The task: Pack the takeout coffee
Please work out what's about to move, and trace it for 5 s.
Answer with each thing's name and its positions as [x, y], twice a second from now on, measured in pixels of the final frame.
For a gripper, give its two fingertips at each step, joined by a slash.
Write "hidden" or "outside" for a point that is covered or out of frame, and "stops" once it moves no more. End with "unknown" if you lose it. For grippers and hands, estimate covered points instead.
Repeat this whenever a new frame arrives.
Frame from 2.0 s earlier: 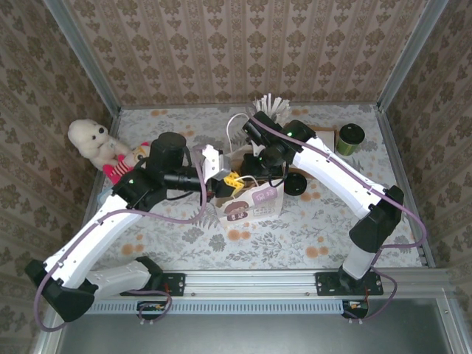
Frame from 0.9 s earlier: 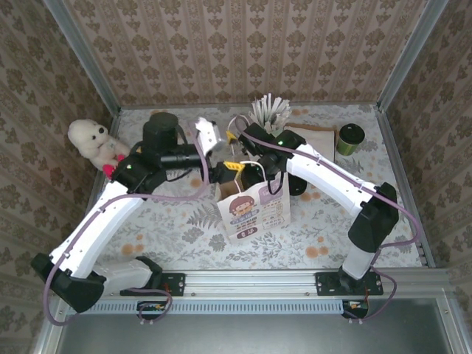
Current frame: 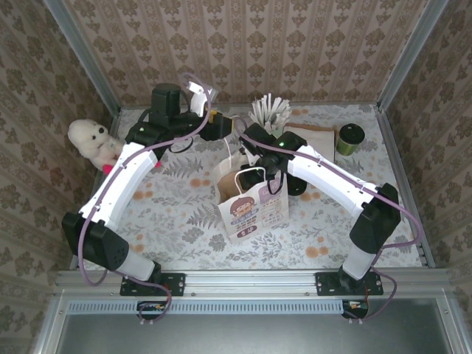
white printed paper bag: [251, 197] [249, 190] [251, 190] [251, 190] [251, 190] [251, 190] [250, 189] [248, 188] stops
robot's left gripper: [222, 117]/[234, 123] [230, 116]/[230, 116] [237, 116]/[237, 116] [222, 117]/[232, 125] [226, 151]/[232, 177] [242, 168]/[246, 185] [227, 167]/[236, 191] [247, 184]/[247, 186] [249, 208]/[249, 210] [249, 207]/[249, 210] [243, 172]/[245, 184]
robot's right gripper: [245, 186]/[254, 184] [248, 189]/[256, 187] [248, 196]/[256, 194] [248, 196]/[257, 195] [248, 196]/[256, 195] [247, 196]/[256, 195] [246, 196]/[254, 195] [244, 195]/[252, 195] [238, 192]/[246, 193] [239, 192]/[247, 193] [242, 197]/[249, 196]

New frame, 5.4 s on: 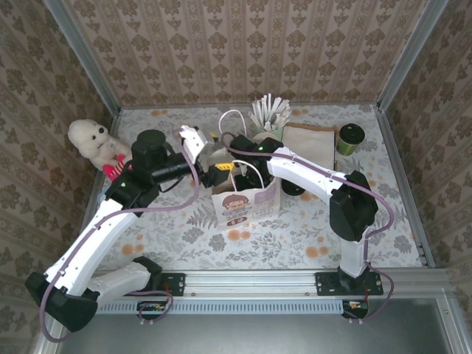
robot's left gripper: [218, 140]/[233, 164] [201, 111]/[224, 125] [228, 116]/[228, 116] [219, 112]/[219, 112] [225, 113]/[225, 113] [225, 114]/[225, 114] stops
robot's right gripper: [243, 197]/[251, 195] [243, 197]/[250, 195] [245, 198]/[252, 196] [249, 202]/[258, 200] [242, 203]/[262, 200] [246, 195]/[255, 193] [248, 196]/[253, 195] [246, 200]/[252, 198] [246, 204]/[254, 200] [245, 207]/[258, 202] [238, 195]/[255, 188]

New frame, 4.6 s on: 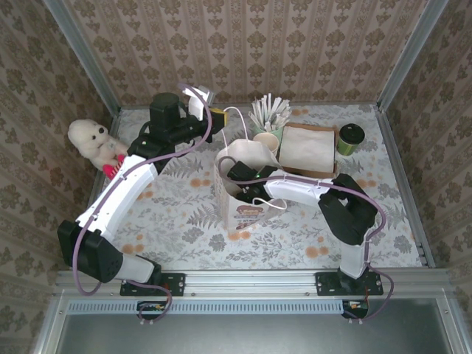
white printed paper bag: [248, 185] [248, 188] [248, 191] [248, 192] [248, 192] [250, 192] [252, 191] [251, 190] [249, 188] [242, 185] [233, 180]
brown cardboard cup carrier: hidden hidden [246, 198] hidden hidden hidden hidden hidden hidden hidden [233, 186]
robot's left gripper: [226, 115]/[226, 115] [227, 117]/[227, 118] [227, 119]/[227, 119] [217, 118]/[217, 118] [220, 120]/[220, 120] [224, 122]/[224, 122] [230, 121]/[230, 121] [231, 119]/[231, 119] [231, 118]/[231, 118] [207, 101]/[224, 117] [137, 127]/[167, 121]
robot's right gripper: [244, 207]/[257, 202] [234, 188]/[252, 181] [224, 185]/[246, 171] [216, 166]/[237, 144] [243, 148]/[262, 125] [250, 149]/[266, 127] [252, 157]/[258, 138] [249, 155]/[250, 140] [249, 150]/[249, 149] [245, 155]/[245, 154] [250, 154]/[251, 153]

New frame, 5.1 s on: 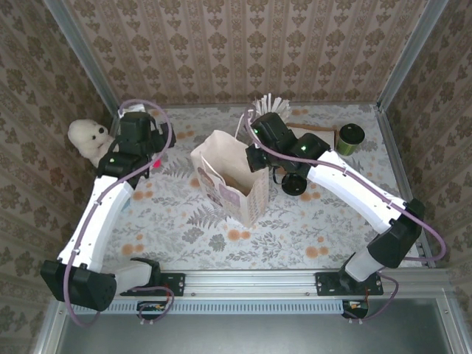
white printed paper bag: [232, 179] [232, 168] [232, 169] [228, 166] stops
brown cardboard cup carrier: [233, 186] [232, 173] [232, 173] [228, 171] stops
robot's left gripper: [134, 137]/[164, 129] [139, 178]/[164, 163] [164, 185]/[187, 171] [175, 180]/[195, 165] [176, 168]/[196, 154] [176, 168]/[197, 154] [181, 172]/[200, 158] [174, 175]/[193, 160] [154, 171]/[175, 155] [146, 182]/[166, 164] [146, 182]/[167, 165]
robot's right gripper: [251, 154]/[252, 153] [255, 151]/[256, 151] [255, 151]/[256, 151] [247, 149]/[248, 149] [239, 148]/[246, 148] [250, 145]/[279, 140] [305, 140]/[334, 143] [321, 136]/[347, 148] [344, 134]/[368, 148] [346, 123]/[368, 135] [340, 127]/[363, 136]

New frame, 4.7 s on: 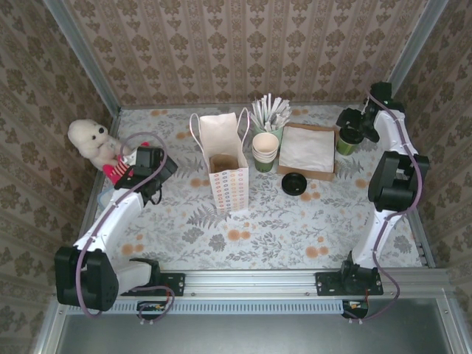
green coffee cup with black lid: [350, 139] [351, 142] [353, 145] [343, 163] [323, 194] [294, 202] [277, 208] [276, 211] stops
robot's left gripper: [145, 182]/[165, 164] [146, 182]/[167, 166] [147, 182]/[168, 166] [152, 180]/[174, 164] [164, 173]/[185, 160] [170, 174]/[190, 160] [171, 171]/[191, 157] [168, 170]/[188, 157] [165, 170]/[186, 158] stops
robot's right gripper: [341, 125]/[364, 135] [339, 130]/[363, 139] [340, 135]/[360, 142] [347, 147]/[368, 156] [326, 184]/[348, 192] [288, 199]/[312, 199] [265, 207]/[287, 202] [263, 212]/[289, 205] [264, 207]/[293, 203] [264, 209]/[292, 206] [263, 210]/[292, 208]

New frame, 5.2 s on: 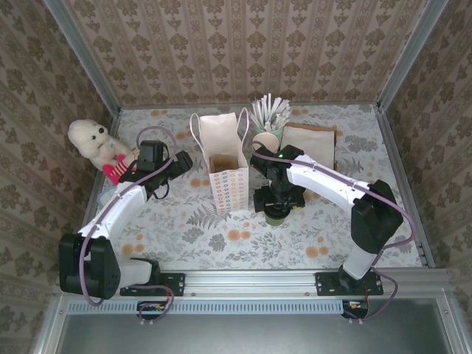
white printed paper bag: [225, 164] [225, 164] [225, 164] [225, 164] [225, 164] [225, 164] [225, 165] [225, 171] [225, 177] [225, 180] [230, 183]
brown cardboard cup carrier: [225, 169] [225, 169] [225, 169] [225, 169] [225, 169] [225, 169] [225, 170] [226, 174] [227, 180] [227, 183] [228, 185]
green coffee cup with black lid: [277, 212] [277, 212] [277, 212] [280, 210] [288, 201] [292, 190] [290, 188] [272, 180] [250, 170] [223, 166] [240, 163]
robot's left gripper: [164, 173]/[185, 161] [164, 174]/[185, 162] [164, 174]/[186, 162] [160, 161]/[182, 148] [154, 135]/[177, 123] [189, 105]/[207, 110] [208, 111]/[214, 115] [212, 121]/[219, 123] [209, 124]/[219, 125] [205, 127]/[216, 128] [200, 132]/[211, 132]
robot's right gripper: [263, 211]/[292, 208] [264, 212]/[291, 209] [265, 212]/[290, 209] [270, 212]/[294, 208] [278, 206]/[302, 200] [281, 193]/[306, 187] [280, 195]/[305, 188] [264, 182]/[289, 174] [250, 178]/[273, 168] [218, 173]/[243, 166] [233, 170]/[258, 163]

